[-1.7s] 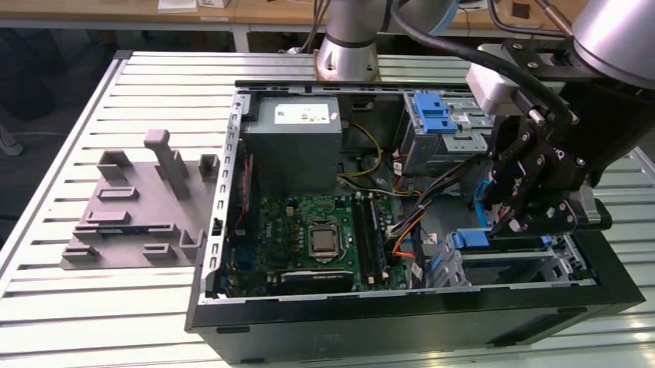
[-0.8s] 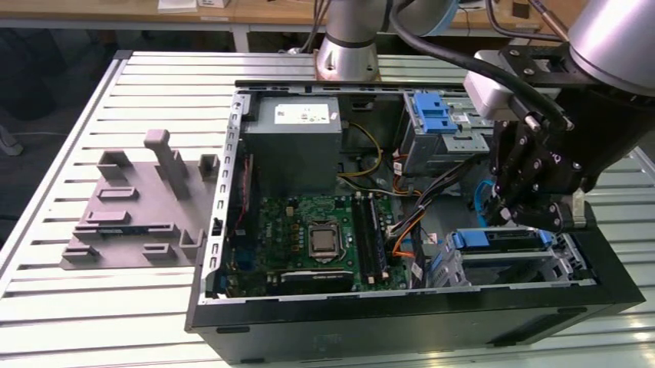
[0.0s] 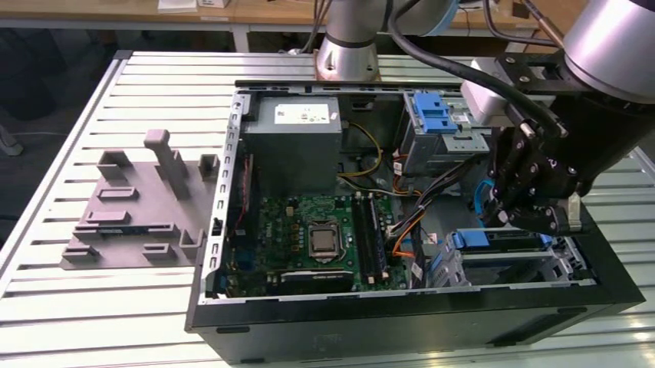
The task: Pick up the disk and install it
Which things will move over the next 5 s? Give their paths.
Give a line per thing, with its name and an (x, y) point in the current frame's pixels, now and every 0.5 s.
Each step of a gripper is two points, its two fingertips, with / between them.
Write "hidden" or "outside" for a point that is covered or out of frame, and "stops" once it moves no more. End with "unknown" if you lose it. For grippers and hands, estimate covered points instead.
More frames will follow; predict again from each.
black power cable connector: (495, 224) (498, 224) (501, 224) (504, 224) (508, 224) (513, 223) (517, 223) (522, 223) (525, 223) (528, 222) (531, 220)
gripper: (494, 220)/(494, 221) (493, 222)/(493, 222) (496, 222)/(497, 223) (504, 222)/(504, 222) (509, 221)/(509, 222) (513, 221)/(513, 222) (517, 221)/(517, 221) (522, 221)/(523, 221) (526, 221)/(527, 221) stops

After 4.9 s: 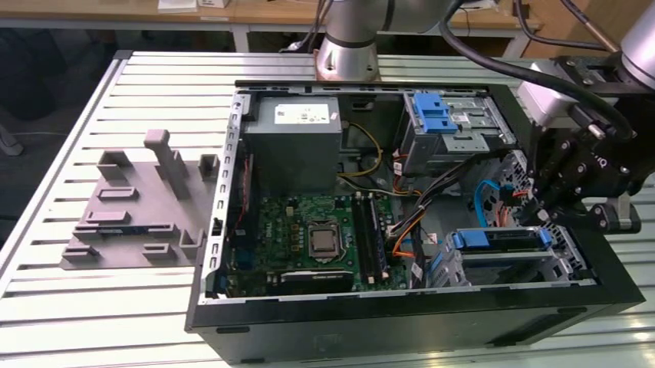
black power cable connector: (530, 221) (537, 218) (541, 215) (542, 211) (543, 206) (544, 202) (543, 199) (542, 198) stops
gripper: (530, 219)/(530, 219) (537, 217)/(537, 217) (545, 215)/(545, 216) (551, 213)/(552, 214) (553, 210)/(554, 210) (552, 204)/(553, 204) (550, 199)/(550, 200) (549, 195)/(549, 195) (543, 187)/(543, 187) stops

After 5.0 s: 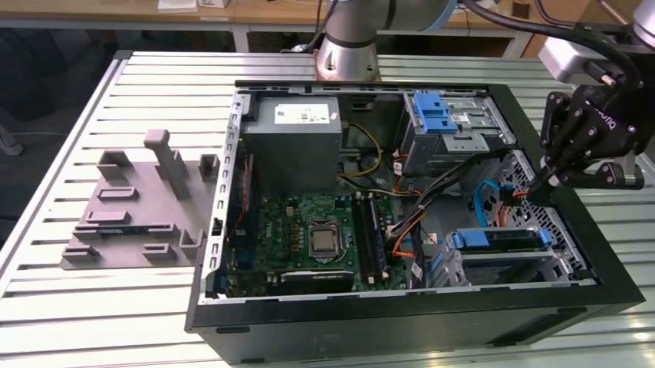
gripper: (541, 187)/(541, 188) (540, 186)/(540, 187) (536, 184)/(539, 190) (533, 183)/(538, 192) (533, 184)/(538, 193) (534, 185)/(538, 195) (535, 187)/(538, 194) (533, 188)/(535, 193) (529, 188)/(531, 192) stops

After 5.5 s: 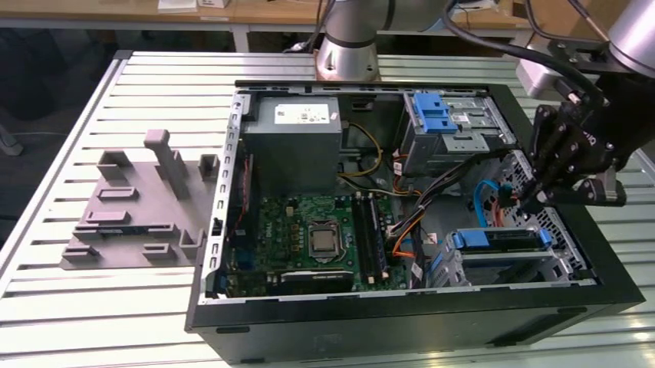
black power cable connector: (530, 205) (533, 212) (535, 215) (533, 218) (530, 220) (530, 220) (526, 221) (524, 223) (523, 225) stops
gripper: (530, 199)/(532, 203) (533, 205)/(535, 209) (536, 211)/(538, 215) (535, 211)/(537, 216) (530, 214)/(532, 219) (530, 214)/(532, 219) (526, 215)/(528, 219) (525, 215)/(527, 220) (524, 216)/(526, 221) (522, 220)/(524, 225) (521, 221)/(523, 226)

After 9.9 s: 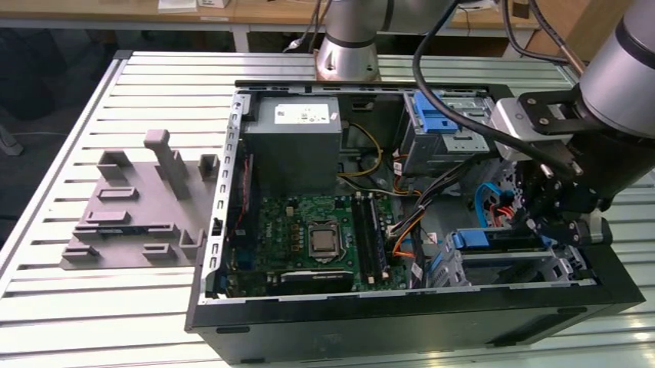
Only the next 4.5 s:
black power cable connector: (521, 228) (521, 228) (521, 228) (521, 227) (523, 225) (523, 224) (524, 223) (523, 220) (522, 217) (521, 215)

